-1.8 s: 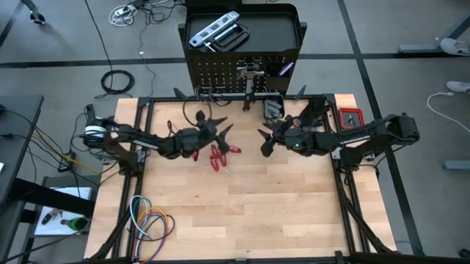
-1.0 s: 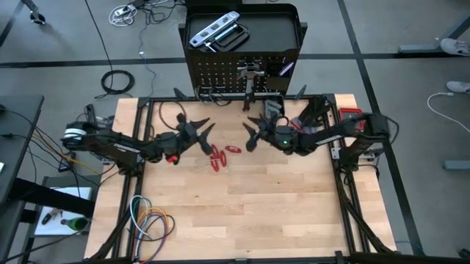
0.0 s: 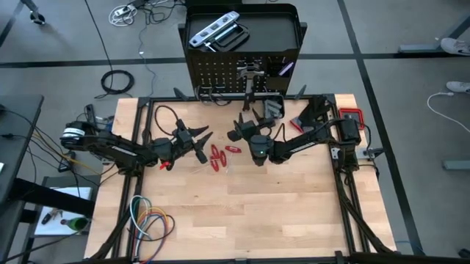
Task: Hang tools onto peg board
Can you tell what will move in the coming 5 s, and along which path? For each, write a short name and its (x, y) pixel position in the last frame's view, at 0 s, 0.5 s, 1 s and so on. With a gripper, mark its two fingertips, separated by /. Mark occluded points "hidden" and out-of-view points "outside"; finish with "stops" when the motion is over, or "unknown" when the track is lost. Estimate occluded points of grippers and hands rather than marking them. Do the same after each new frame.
claw hammer with black handle: (249, 87) (249, 87) (249, 87) (249, 87) (249, 87) (249, 87) (249, 87) (249, 89) (248, 90) (245, 106) (251, 143)
robot's left gripper: (209, 127)/(213, 132) (203, 137)/(206, 142) (201, 134)/(204, 139) (202, 135)/(205, 141) (202, 135)/(205, 141) (202, 136)/(206, 141) (202, 136)/(206, 141) (202, 136)/(205, 141) (201, 136)/(204, 141) (202, 137)/(205, 142) (206, 145)/(208, 150)
robot's right gripper: (241, 113)/(253, 109) (233, 109)/(248, 102) (236, 102)/(251, 99) (240, 93)/(255, 91) (238, 88)/(252, 86) (242, 85)/(256, 84) (244, 84)/(252, 82) (244, 88)/(248, 87) (245, 89)/(249, 88) (241, 98)/(246, 96) (243, 138)/(247, 136)

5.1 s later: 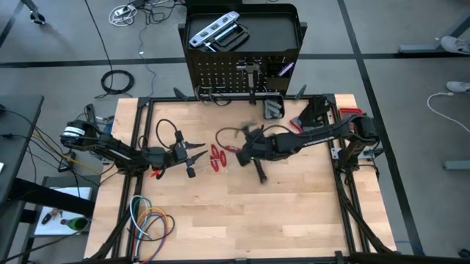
claw hammer with black handle: (253, 151) (257, 169) stops
dark pen: (281, 69) (281, 69) (281, 69) (281, 69) (281, 69) (281, 69) (281, 69) (281, 69) (280, 74) (278, 83) (278, 98)
robot's left gripper: (206, 145)/(208, 151) (206, 145)/(208, 151) (206, 145)/(208, 151) (208, 149)/(209, 155) (205, 141)/(207, 147) (214, 147)/(215, 153) (216, 147)/(217, 153) (215, 149)/(216, 155) stops
robot's right gripper: (248, 147)/(251, 145) (252, 161)/(257, 159) (267, 119)/(275, 113) (277, 103)/(285, 97) (277, 91)/(284, 84) (279, 83)/(286, 76) (273, 79)/(279, 71) (270, 75)/(275, 68) (273, 70)/(274, 69) (274, 72)/(276, 70) (268, 90)/(269, 88)

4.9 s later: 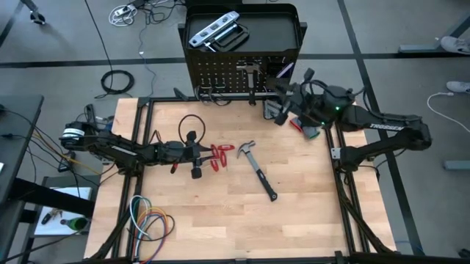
dark pen: (277, 90) (283, 132) (290, 173) (281, 174) stops
dark pen: (279, 70) (279, 70) (279, 70) (279, 70) (279, 70) (279, 70) (279, 70) (279, 70) (280, 85) (281, 100) (285, 135)
robot's right gripper: (270, 83)/(271, 81) (275, 130)/(276, 129) (284, 162)/(286, 160) (275, 157)/(279, 154) (276, 122)/(282, 116) (274, 95)/(282, 86) (266, 82)/(274, 74) (262, 78)/(269, 70) (268, 74)/(270, 72) (278, 89)/(279, 88) (278, 147)/(279, 145)

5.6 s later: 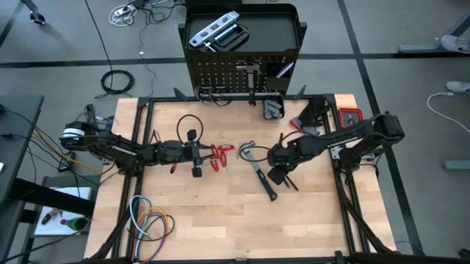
light purple pen: (284, 70) (284, 70) (284, 70) (284, 70) (284, 70) (283, 71) (280, 72) (280, 76) (278, 104) (286, 155) (290, 173)
robot's right gripper: (279, 172)/(281, 169) (276, 150)/(281, 144) (286, 98)/(293, 93) (294, 67)/(300, 66) (289, 62)/(294, 61) (286, 59)/(291, 58) (288, 57)/(288, 57) (283, 69)/(284, 69) (288, 91)/(288, 90) (279, 141)/(279, 140) (278, 161)/(278, 160)

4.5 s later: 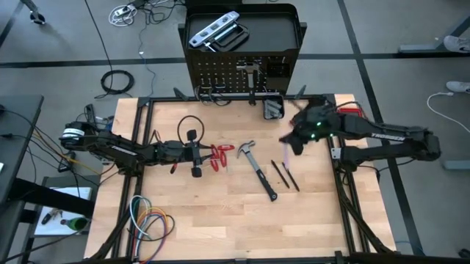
light purple pen: (286, 155) (290, 173) stops
dark pen: (279, 72) (279, 72) (279, 72) (279, 72) (279, 72) (279, 72) (279, 72) (280, 79) (282, 114) (283, 141) (283, 158)
robot's right gripper: (279, 141)/(279, 140) (278, 161)/(278, 160) (274, 154)/(279, 149) (284, 94)/(292, 87) (287, 78)/(295, 72) (284, 73)/(289, 70) (287, 69)/(287, 69) (286, 70)/(286, 69) (286, 90)/(287, 89) (283, 141)/(284, 141) (277, 157)/(278, 155)

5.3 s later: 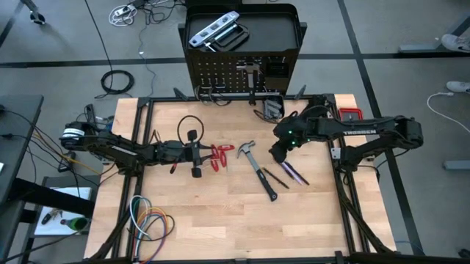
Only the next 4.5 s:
robot's left gripper: (215, 149)/(215, 154) (214, 149)/(215, 155) (214, 149)/(215, 155) (213, 146)/(215, 151) (210, 143)/(212, 148) (201, 130)/(204, 136) (189, 113)/(193, 116) (192, 101)/(201, 106) (193, 95)/(205, 100) (191, 90)/(199, 93)
robot's right gripper: (269, 152)/(272, 148) (269, 130)/(275, 124) (258, 131)/(263, 124) (258, 107)/(263, 103) (255, 103)/(258, 98) (245, 124)/(246, 122) (238, 124)/(239, 123) (237, 127)/(238, 125) (236, 131)/(237, 130) (236, 136)/(237, 135)

